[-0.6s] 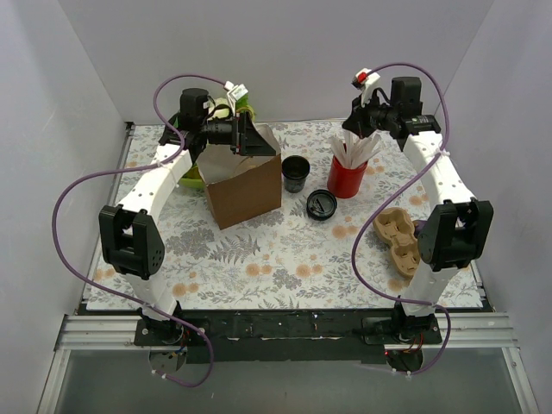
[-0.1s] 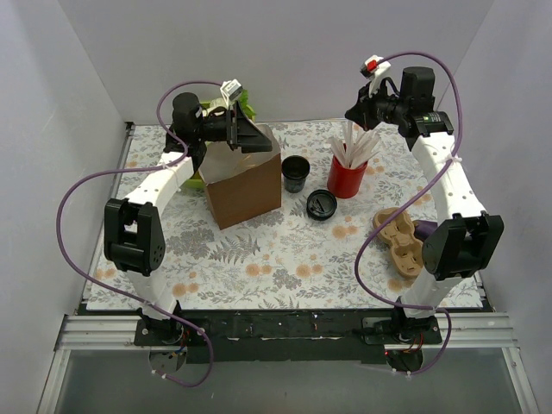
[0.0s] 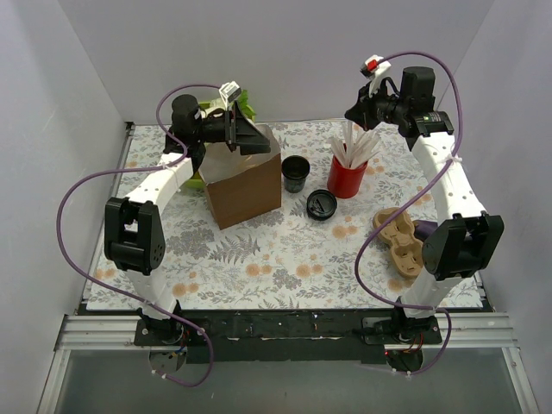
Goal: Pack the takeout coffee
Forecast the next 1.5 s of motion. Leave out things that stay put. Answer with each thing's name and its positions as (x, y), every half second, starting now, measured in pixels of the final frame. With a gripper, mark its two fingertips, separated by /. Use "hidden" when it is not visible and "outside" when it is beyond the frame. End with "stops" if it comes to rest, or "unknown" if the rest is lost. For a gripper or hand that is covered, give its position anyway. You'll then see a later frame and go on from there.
white wrapped straw: (348, 148) (347, 144) (339, 134) (298, 98)
robot's left gripper: (270, 149)/(269, 142) (266, 149)/(264, 137) (258, 127)/(254, 120) (218, 92)/(221, 90)
robot's right gripper: (347, 114)/(347, 114) (346, 115)/(346, 115) (348, 94)/(348, 94) (307, 57)/(307, 57)

